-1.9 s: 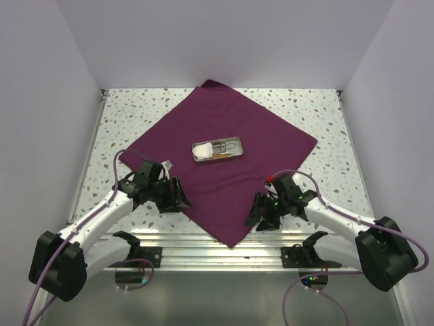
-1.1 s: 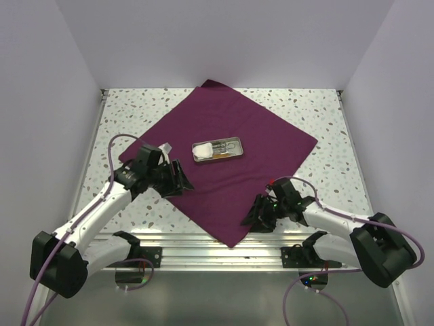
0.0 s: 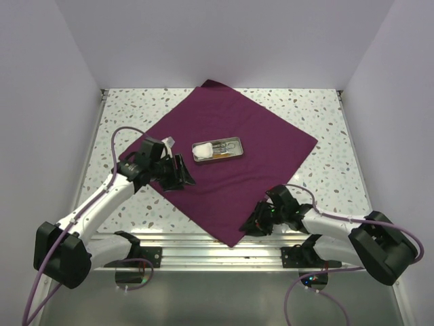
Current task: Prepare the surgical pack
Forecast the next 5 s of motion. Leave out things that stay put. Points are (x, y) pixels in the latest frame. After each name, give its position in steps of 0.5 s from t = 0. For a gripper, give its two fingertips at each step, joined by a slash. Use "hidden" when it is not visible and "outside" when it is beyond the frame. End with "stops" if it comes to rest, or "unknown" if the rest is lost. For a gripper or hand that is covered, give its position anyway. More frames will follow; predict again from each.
purple cloth drape: (220, 156) (218, 154) (217, 141) (217, 139) stops
robot's left gripper: (184, 187)/(195, 183) (177, 173)/(189, 170) (160, 161)/(172, 157) (156, 147)/(168, 143) (156, 146)/(167, 142) (155, 146)/(166, 142) (154, 146)/(165, 141) (155, 146)/(166, 142) (166, 162)/(173, 158) (167, 163)/(175, 158) (169, 166)/(176, 163)
robot's right gripper: (240, 229)/(243, 232) (233, 209)/(234, 210) (226, 144)/(227, 145) (223, 128)/(223, 128) (224, 125)/(224, 125) (224, 124)/(224, 125) (223, 124)/(223, 125) (222, 124)/(223, 125) (221, 121)/(223, 123) (221, 112)/(225, 119) (238, 123)/(240, 124)

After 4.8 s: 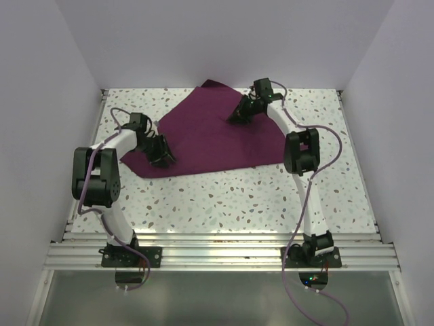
robot's left gripper: (169, 165)/(176, 161) (170, 167)/(176, 163) (170, 167)/(176, 163) (170, 166)/(176, 162) (171, 165)/(177, 162) (153, 159)/(161, 154) (130, 158)/(139, 151) (122, 161)/(132, 152) (118, 166)/(128, 156) (123, 164)/(131, 156) (130, 158)/(130, 158)
robot's right gripper: (228, 120)/(230, 122) (259, 143)/(259, 143) (265, 154)/(265, 154) (287, 156)/(287, 156) (252, 145)/(252, 145) (192, 156)/(192, 156) (192, 165)/(192, 165) (190, 166)/(190, 166) (183, 166)/(183, 166) stops

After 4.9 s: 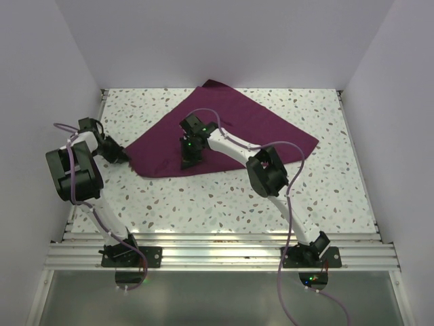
purple cloth drape: (218, 136) (219, 135) (220, 135) (224, 134) (229, 133) (232, 133) (236, 132) (237, 132) (237, 132) (237, 132) (247, 132)
robot's left gripper: (130, 159)/(130, 158) (133, 146)/(133, 146) (138, 145)/(138, 145) (149, 135)/(149, 135) (176, 116)/(176, 116) (212, 121)/(212, 121) (231, 128)/(231, 128) (229, 134)/(235, 130) (204, 135)/(207, 133) (206, 163)/(207, 162) (205, 166)/(206, 165)
robot's right gripper: (182, 168)/(182, 168) (183, 160)/(183, 160) (179, 155)/(179, 155) (182, 145)/(182, 145) (268, 129)/(268, 129) (262, 149)/(262, 149) (262, 149)/(262, 149) (262, 149)/(262, 149) (255, 140)/(255, 140) (223, 138)/(223, 138) (249, 139)/(249, 139)

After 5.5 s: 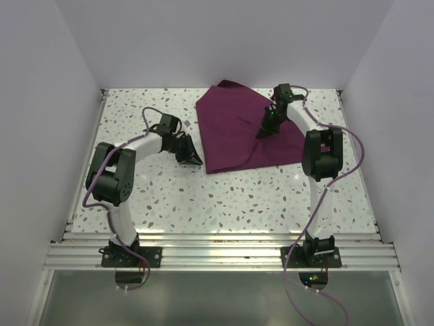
purple cloth drape: (253, 132) (253, 132) (242, 133) (236, 134) (236, 134) (236, 134) (233, 133) (225, 129) (218, 128) (215, 128) (214, 128)
robot's left gripper: (201, 163)/(202, 163) (198, 156)/(199, 155) (199, 151)/(200, 150) (199, 148)/(201, 147) (189, 143)/(192, 143) (182, 146)/(185, 145) (181, 147)/(184, 146) (180, 148)/(183, 148) (180, 159)/(183, 158) stops
robot's right gripper: (258, 137)/(258, 137) (277, 135)/(277, 135) (265, 148)/(265, 148) (268, 148)/(272, 150) (302, 149)/(315, 158) (308, 155)/(318, 162) (308, 152)/(308, 152) (248, 116)/(248, 116) (209, 121)/(209, 121) (197, 118)/(197, 118) (188, 122)/(188, 122)

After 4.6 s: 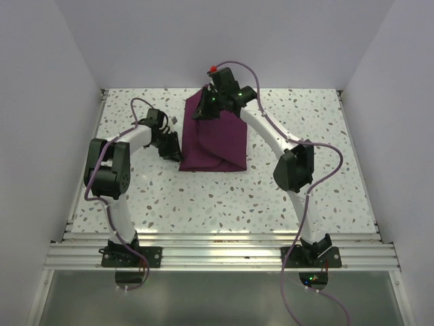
robot's left gripper: (180, 160)/(183, 159) (180, 160)/(183, 159) (173, 156)/(179, 155) (167, 150)/(174, 147) (188, 136)/(188, 135) (196, 146)/(197, 145) (195, 150)/(196, 149) (205, 152)/(206, 151) (195, 120)/(196, 119) (198, 127)/(199, 125) (195, 131)/(195, 130)
robot's right gripper: (193, 118)/(193, 118) (188, 124)/(188, 124) (187, 133)/(190, 134) (202, 135)/(210, 136) (210, 144)/(210, 144) (208, 166)/(208, 166) (223, 167)/(223, 167) (236, 164)/(236, 164) (234, 134)/(234, 134) (227, 124)/(227, 124) (231, 131)/(231, 131)

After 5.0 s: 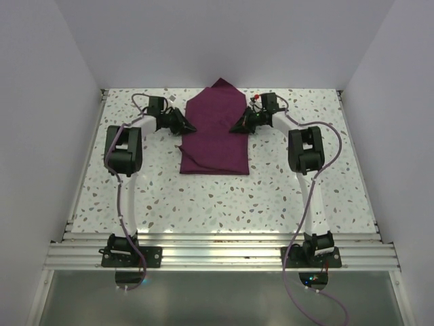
purple cloth drape: (215, 130) (216, 143) (215, 150) stops
robot's left gripper: (195, 131)/(195, 131) (191, 150)/(191, 150) (192, 144)/(193, 144) (192, 141)/(192, 141) (185, 135)/(185, 135) (186, 128)/(186, 126) (186, 120)/(187, 117) (177, 120)/(181, 115) (182, 121)/(186, 116) (188, 120)/(189, 120) (185, 117)/(185, 117)
robot's right gripper: (231, 132)/(231, 132) (233, 151)/(233, 151) (225, 136)/(225, 136) (213, 145)/(213, 145) (244, 129)/(244, 129) (237, 121)/(237, 121) (237, 116)/(237, 116) (251, 109)/(254, 115) (238, 114)/(243, 119) (239, 118)/(240, 119) (241, 117)/(241, 117)

